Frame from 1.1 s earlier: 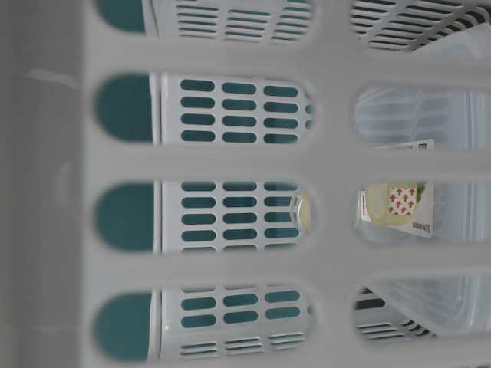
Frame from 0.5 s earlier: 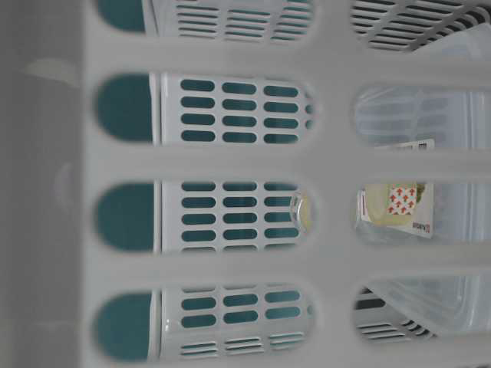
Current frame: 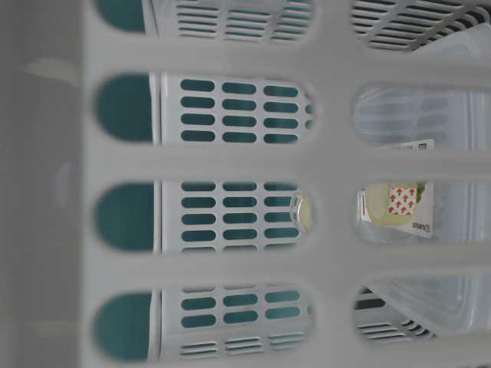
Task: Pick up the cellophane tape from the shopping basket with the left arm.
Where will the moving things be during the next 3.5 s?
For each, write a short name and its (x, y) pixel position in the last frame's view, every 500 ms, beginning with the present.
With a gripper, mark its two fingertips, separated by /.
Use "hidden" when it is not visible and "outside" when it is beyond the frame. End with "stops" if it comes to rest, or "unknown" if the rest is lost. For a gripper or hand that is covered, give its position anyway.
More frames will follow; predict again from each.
yellowish cellophane tape roll: (391, 200) (391, 200) (391, 200) (391, 200) (397, 205) (288, 198) (123, 207) (87, 210)
black robot gripper: outside (215, 216)/(210, 199) (318, 209)/(315, 193) (397, 198)/(384, 188) (433, 198)/(420, 193) (309, 195)/(301, 190) (140, 202)/(136, 195) (96, 201)/(94, 195)

